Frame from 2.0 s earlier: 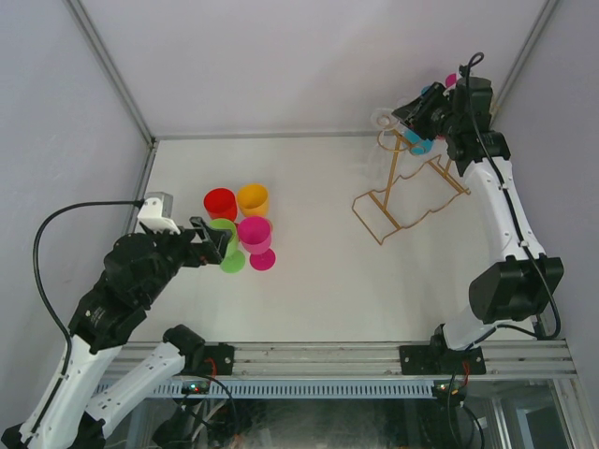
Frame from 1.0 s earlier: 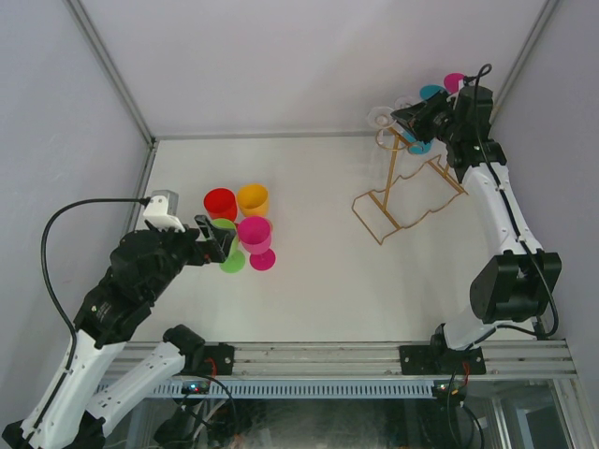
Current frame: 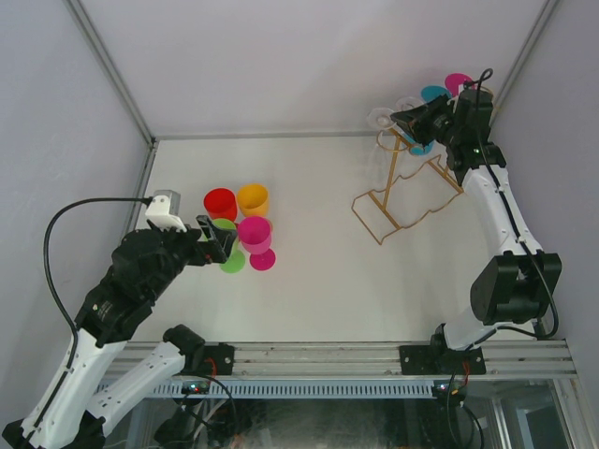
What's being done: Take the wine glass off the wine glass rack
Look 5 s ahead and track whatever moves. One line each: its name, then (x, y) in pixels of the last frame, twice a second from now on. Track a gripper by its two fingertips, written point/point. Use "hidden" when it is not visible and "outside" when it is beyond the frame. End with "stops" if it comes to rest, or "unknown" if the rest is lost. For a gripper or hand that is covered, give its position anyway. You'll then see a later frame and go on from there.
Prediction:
clear champagne flute: (377, 152) (376, 148) (374, 139) (366, 132) (335, 134) (320, 199) (309, 253) (308, 253) (308, 251) (305, 247) (303, 248)
robot's left gripper: (203, 230)/(235, 230) (203, 230)/(235, 230) (203, 230)/(235, 230) (203, 230)/(235, 230) (207, 231)/(238, 231) (239, 221)/(261, 224) (286, 233)/(297, 236) (302, 245)/(305, 247) (305, 247)/(305, 247) (300, 242)/(300, 242) (300, 243)/(300, 243)
robot's right gripper: (392, 117)/(393, 118) (396, 108)/(396, 109) (392, 102)/(392, 102) (380, 94)/(380, 95) (342, 102)/(343, 103) (321, 178)/(322, 178) (311, 237)/(312, 237) (315, 240)/(315, 240) (316, 242)/(321, 239) (316, 257)/(323, 254) (300, 255)/(304, 254)

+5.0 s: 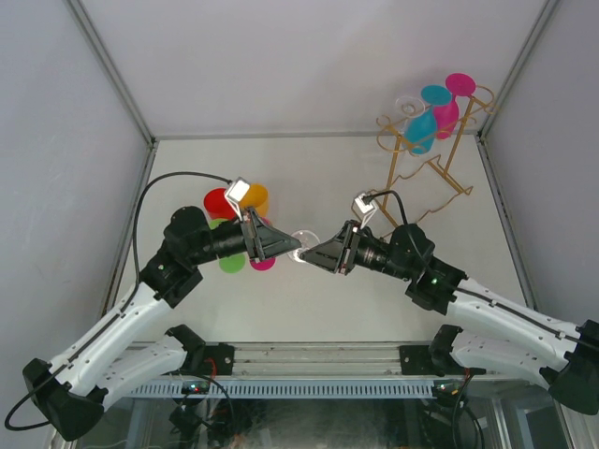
clear champagne flute: (303, 248) (303, 248) (302, 247) (299, 246) (299, 259) (295, 268) (291, 277) (291, 281) (292, 285) (291, 285) (282, 278)
robot's left gripper: (299, 243)/(299, 243) (299, 243)/(299, 243) (299, 243)/(299, 243) (294, 240)/(301, 246) (269, 231)/(288, 240) (264, 230)/(287, 238) (276, 241)/(293, 256) (274, 254)/(288, 272) (285, 272)/(285, 272) (283, 271)/(283, 271) (275, 269)/(275, 269)
robot's right gripper: (301, 255)/(304, 254) (302, 251)/(304, 250) (300, 252)/(301, 252) (302, 258)/(303, 257) (313, 303)/(313, 302) (318, 310)/(318, 309) (317, 317)/(317, 316) (319, 315)/(319, 314) (323, 312)/(322, 311) (323, 311)/(323, 310) (323, 310)/(321, 299)

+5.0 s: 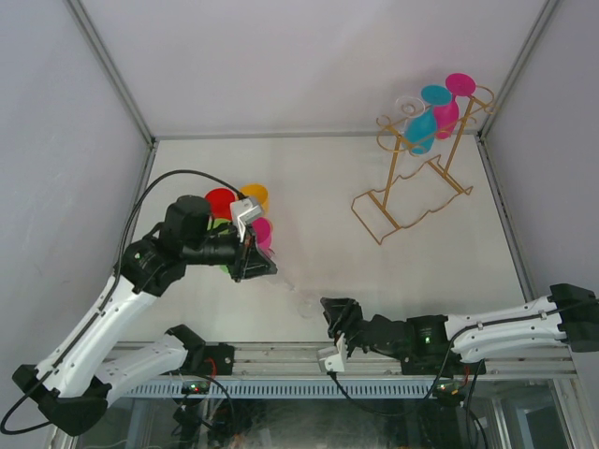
clear champagne flute: (284, 279) (259, 273) (228, 269) (226, 265) (226, 262) (223, 266) stops
robot's left gripper: (276, 269)/(276, 269) (254, 265)/(254, 265) (230, 260)/(230, 260) (232, 257)/(232, 257) (231, 254)/(231, 254) (230, 255)/(232, 256) (218, 252)/(236, 257) (202, 235)/(234, 240) (206, 231)/(239, 235) (202, 230)/(235, 234) (209, 230)/(241, 234)
robot's right gripper: (324, 310)/(321, 300) (322, 287)/(329, 270) (339, 250)/(362, 238) (338, 251)/(361, 242) (341, 251)/(363, 242) (341, 251)/(363, 242) (342, 249)/(365, 240) (355, 219)/(382, 212) (396, 156)/(424, 156) (411, 136)/(438, 139) (434, 99)/(450, 107)

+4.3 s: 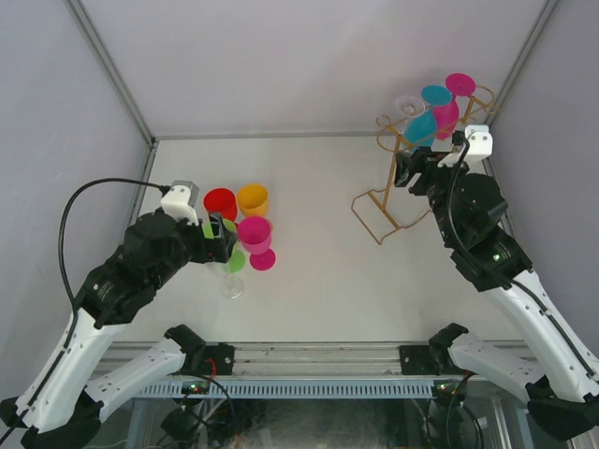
robot's right gripper: (401, 151)/(428, 152) (436, 108)/(457, 115) (425, 100)/(439, 110) (419, 105)/(431, 115) (418, 105)/(426, 112) (417, 103)/(424, 110) (418, 105)/(421, 109) (417, 106)/(419, 109) (418, 105)/(418, 106) (422, 101)/(422, 102) (423, 95)/(423, 96)

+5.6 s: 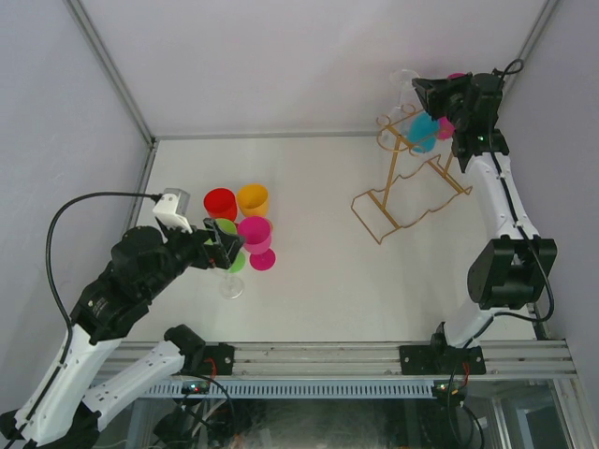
clear champagne flute: (401, 113) (369, 131) (338, 149) (323, 196) (321, 230) (320, 243) (319, 238) (320, 241) (317, 252) (299, 270) (298, 275)
robot's left gripper: (212, 232)/(244, 236) (207, 232)/(239, 234) (207, 229)/(237, 229) (228, 221)/(252, 226) (300, 236)/(310, 244) (315, 249)/(315, 249) (313, 248)/(313, 248) (304, 247)/(309, 255) (264, 227)/(286, 245) (281, 235)/(305, 250) (290, 248)/(299, 258)
robot's right gripper: (414, 82)/(414, 83) (370, 71)/(371, 72) (336, 117)/(336, 118) (332, 188)/(332, 188) (329, 237)/(329, 237) (329, 242)/(330, 242) (324, 256)/(330, 251) (310, 267)/(310, 266) (320, 306)/(320, 304) stops

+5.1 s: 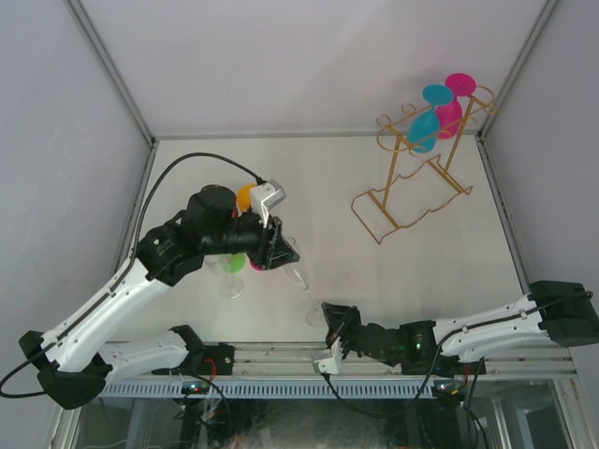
clear champagne flute: (298, 276) (291, 278) (278, 269) (267, 262) stops
robot's left gripper: (292, 250)/(299, 257) (291, 267)/(291, 267) (275, 252)/(275, 252) (270, 250)/(270, 250) (258, 245)/(276, 256) (249, 236)/(276, 250) (242, 231)/(272, 245) (234, 228)/(264, 242) stops
robot's right gripper: (322, 306)/(322, 305) (331, 307)/(329, 295) (333, 307)/(336, 288) (339, 270)/(361, 253) (373, 217)/(400, 208) (408, 133)/(441, 133) (448, 96)/(467, 109) (447, 86)/(461, 99) (443, 92)/(455, 103) (443, 95)/(448, 102) (448, 96)/(449, 98)

